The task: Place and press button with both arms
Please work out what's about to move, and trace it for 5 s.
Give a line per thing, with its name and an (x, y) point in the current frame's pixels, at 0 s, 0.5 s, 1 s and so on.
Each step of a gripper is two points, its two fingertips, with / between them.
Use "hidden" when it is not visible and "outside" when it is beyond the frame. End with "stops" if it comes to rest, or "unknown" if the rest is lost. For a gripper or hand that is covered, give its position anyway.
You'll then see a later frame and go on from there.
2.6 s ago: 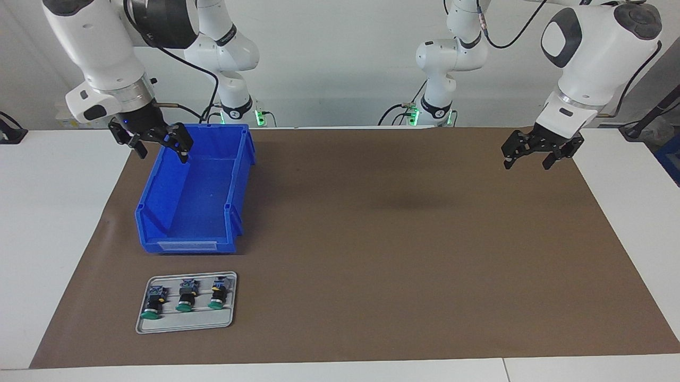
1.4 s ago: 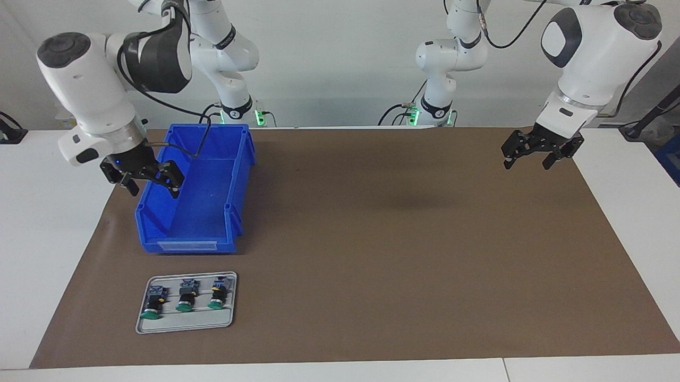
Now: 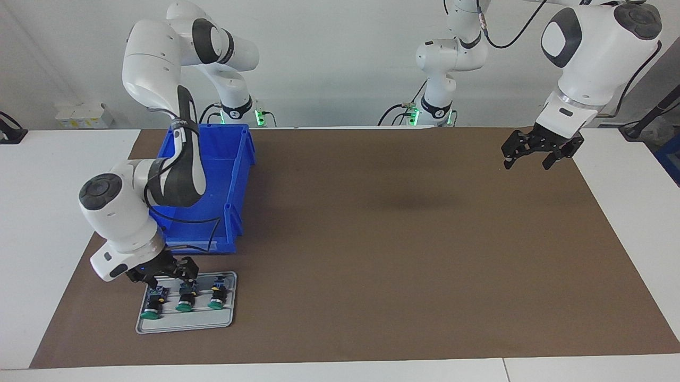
green push button: (187, 295) (187, 295) (185, 295) (184, 289) (200, 265) (246, 247) (308, 229) (361, 214) (370, 213) (379, 211) (385, 210)
robot's right gripper: (160, 289)/(192, 287) (169, 295)/(198, 293) (178, 295)/(197, 293) (175, 292)/(190, 291) (207, 257)/(220, 262) (279, 230)/(286, 240) (332, 210)/(336, 221) (367, 213)/(369, 224) (380, 214)/(383, 223) (388, 209)/(391, 218) (384, 203)/(389, 219)

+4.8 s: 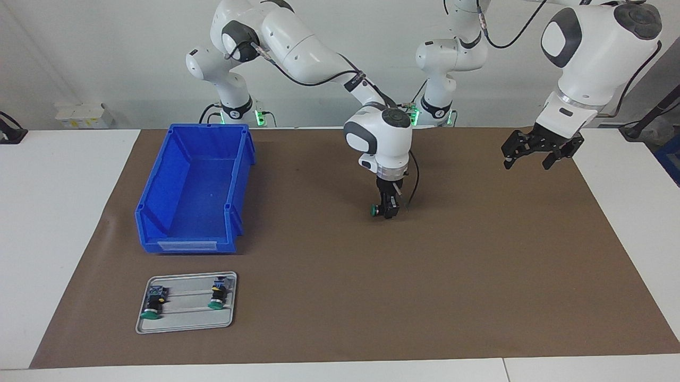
robot's left gripper: (510, 166)/(546, 165) (510, 166)/(546, 165) (510, 166)/(546, 165) (509, 166)/(546, 165) (493, 165)/(530, 166) (451, 157)/(487, 169) (413, 156)/(432, 181) (392, 170)/(400, 194) (383, 183)/(389, 206) (370, 196)/(376, 218) (370, 200)/(375, 217)
robot's right gripper: (385, 208)/(388, 218) (382, 200)/(387, 221) (345, 197)/(350, 219) (275, 197)/(287, 220) (202, 180)/(225, 197) (157, 158)/(190, 167) (145, 148)/(185, 150) (152, 149)/(191, 151) (145, 148)/(185, 151) stops

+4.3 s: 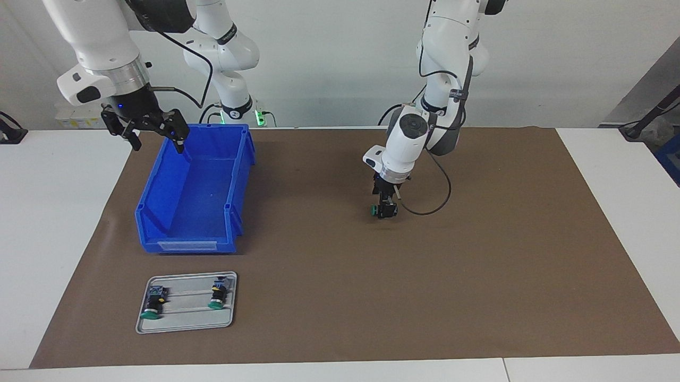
green push button: (385, 210) (384, 210) (384, 210) (385, 210) (386, 212) (391, 212) (396, 212) (398, 207) (399, 201) (397, 197) (398, 195)
robot's left gripper: (376, 194)/(382, 216) (370, 198)/(375, 218) (371, 202)/(375, 216) (376, 208)/(379, 217) (377, 212)/(381, 220) (383, 214)/(387, 223) (389, 212)/(394, 221) (390, 209)/(396, 219) (391, 201)/(396, 211) (388, 197)/(393, 206) (392, 193)/(396, 202)
robot's right gripper: (140, 148)/(179, 150) (146, 145)/(185, 147) (149, 142)/(188, 144) stops

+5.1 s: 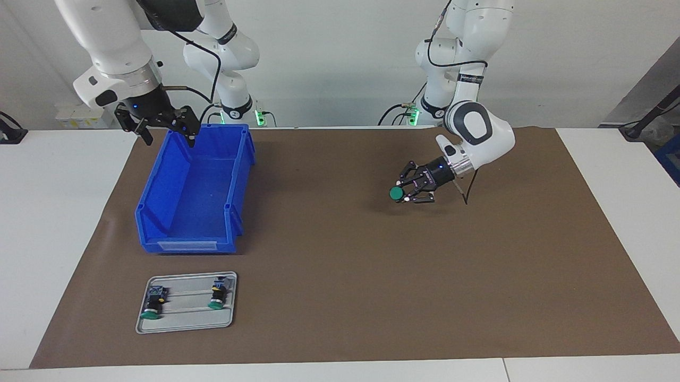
green push button: (399, 194) (410, 192) (409, 195) (402, 193) (395, 190) (389, 189) (386, 188) (386, 184) stops
robot's left gripper: (397, 192)/(401, 201) (402, 191)/(407, 200) (403, 194)/(408, 203) (397, 191)/(402, 199) (387, 187)/(392, 195) (381, 185)/(385, 193) (380, 185)/(384, 193) (380, 180)/(389, 197) (381, 177)/(393, 199) stops

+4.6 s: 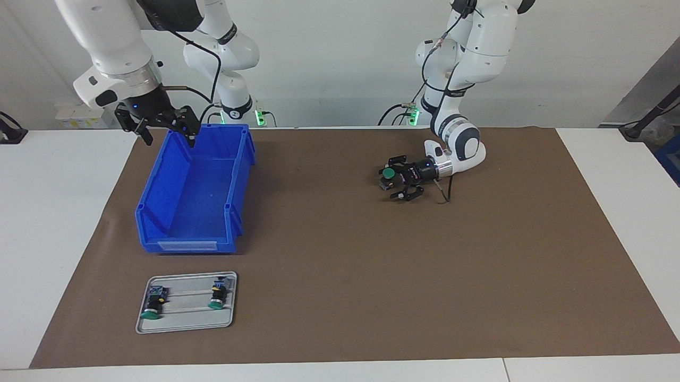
robot's left gripper: (380, 174)/(391, 197) (379, 172)/(390, 195) (379, 171)/(389, 193) (400, 172)/(410, 193) (447, 184)/(462, 205) (496, 179)/(513, 208) (480, 138)/(499, 166) (426, 124)/(456, 140) (413, 129)/(434, 132) (407, 150)/(407, 150) (395, 165)/(395, 165)

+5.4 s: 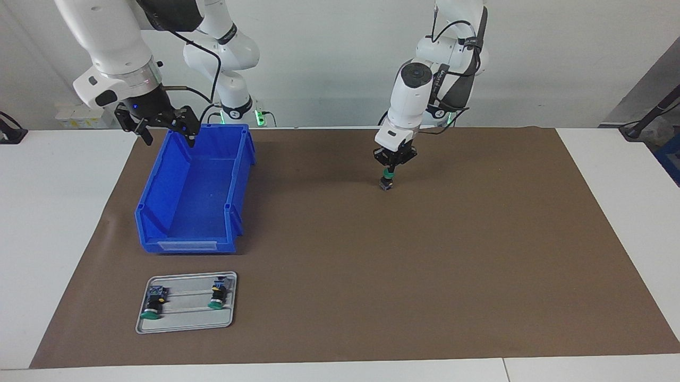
robot's left gripper: (390, 170)/(390, 170) (389, 173)/(389, 173) (388, 174)/(388, 174) (392, 170)/(392, 170) (469, 156)/(469, 156) (526, 141)/(531, 141) (527, 152)/(528, 152) (510, 172)/(513, 172) (501, 167)/(532, 169) (503, 166)/(538, 168) (504, 165)/(540, 166)
robot's right gripper: (152, 142)/(191, 144) (152, 142)/(191, 144) (152, 142)/(191, 144) (152, 142)/(191, 144) (153, 142)/(192, 144) (185, 145)/(223, 146) (245, 152)/(281, 154) (311, 167)/(344, 169) (354, 170)/(383, 172) (373, 173)/(400, 175) (377, 177)/(402, 179)

